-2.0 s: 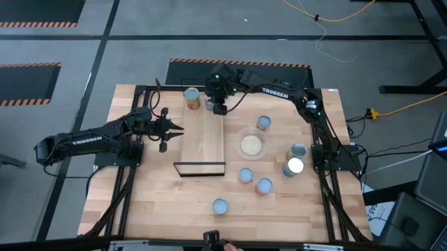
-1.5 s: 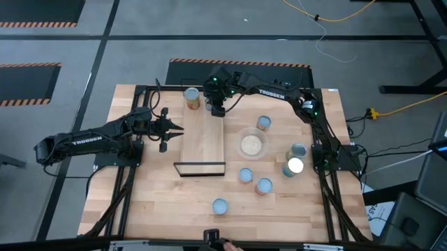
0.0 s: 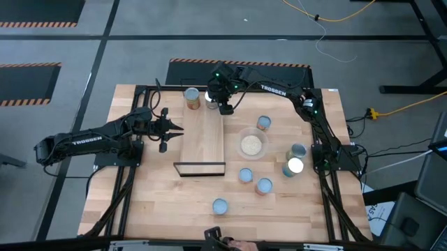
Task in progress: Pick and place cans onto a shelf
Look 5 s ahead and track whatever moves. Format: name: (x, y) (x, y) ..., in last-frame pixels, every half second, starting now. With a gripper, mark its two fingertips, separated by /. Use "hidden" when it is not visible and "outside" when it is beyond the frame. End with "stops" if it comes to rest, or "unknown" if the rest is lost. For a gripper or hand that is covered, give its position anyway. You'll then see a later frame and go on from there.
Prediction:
robot's right gripper: (212, 102)/(212, 102) (213, 101)/(213, 101) (213, 101)/(213, 101) (213, 102)/(213, 102) (213, 103)/(212, 101) (212, 101)/(211, 97) (228, 108)/(226, 105) (243, 124)/(241, 121) (273, 137)/(272, 134) (296, 153)/(297, 151) (293, 153)/(294, 151)

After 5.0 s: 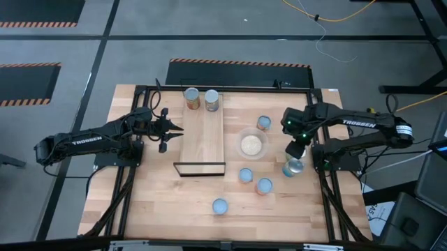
can with green label: (296, 152) (296, 152) (296, 152) (296, 152) (296, 152) (294, 150) (282, 137) (266, 121) (238, 117) (217, 121) (216, 122)
robot's right gripper: (293, 153)/(294, 151) (292, 150)/(294, 148) (292, 149)/(294, 147) (291, 148)/(294, 146) (291, 153)/(293, 151) (291, 150)/(292, 149) (286, 141)/(286, 141) (271, 122)/(271, 122) (239, 114)/(239, 114) (222, 122)/(222, 122) (220, 123)/(220, 123)

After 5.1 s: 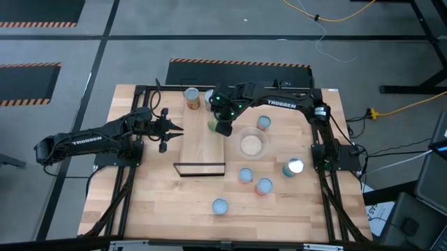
can with green label: (216, 122) (217, 122) (217, 122) (217, 122) (217, 122) (217, 122) (217, 122) (217, 122) (216, 121) (212, 117) (205, 115)
robot's left gripper: (184, 130)/(184, 134) (184, 130)/(184, 134) (184, 130)/(184, 134) (185, 128)/(185, 132) (188, 120)/(188, 124) (201, 114)/(201, 120) (217, 114)/(216, 120) (215, 119)/(214, 125) (215, 120)/(214, 124) (214, 119)/(214, 120) (205, 111)/(205, 111)
robot's right gripper: (220, 124)/(220, 124) (218, 123)/(219, 122) (218, 123)/(218, 122) (229, 122)/(229, 121) (250, 127)/(250, 126) (269, 133)/(269, 132) (272, 136)/(273, 135) stops

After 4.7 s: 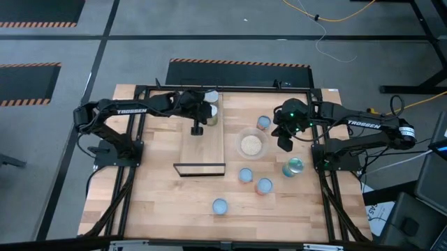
can with green label: (211, 115) (200, 115) (192, 116) stops
robot's left gripper: (212, 116)/(212, 117) (198, 111)/(198, 111) (195, 116)/(195, 116) (195, 116)/(195, 116) (196, 117)/(196, 119) (195, 112)/(195, 115) (182, 116)/(183, 119) (182, 125)/(182, 128) stops
robot's right gripper: (272, 135)/(272, 134) (272, 135)/(272, 134) (272, 135)/(272, 134) (272, 135)/(272, 134) (272, 135)/(272, 134) (272, 135)/(272, 134) (272, 137)/(272, 135) (274, 145)/(274, 139) (298, 172)/(299, 166) (300, 176)/(300, 170) (297, 176)/(297, 170)

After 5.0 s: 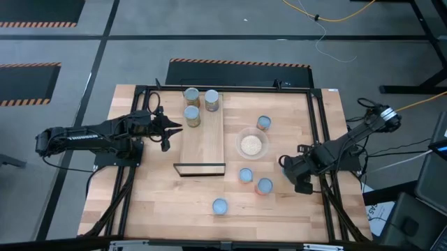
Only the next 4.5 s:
can with teal label: hidden hidden hidden hidden hidden (291, 166) (283, 160) (262, 145) (236, 125) hidden
robot's right gripper: (297, 176)/(297, 170) (298, 176)/(298, 169) (298, 175)/(298, 169) (298, 174)/(298, 170) (297, 173)/(297, 172) (295, 174)/(295, 174) (289, 168)/(289, 168) (273, 147)/(273, 147) (244, 126)/(244, 126) (225, 117)/(225, 117)

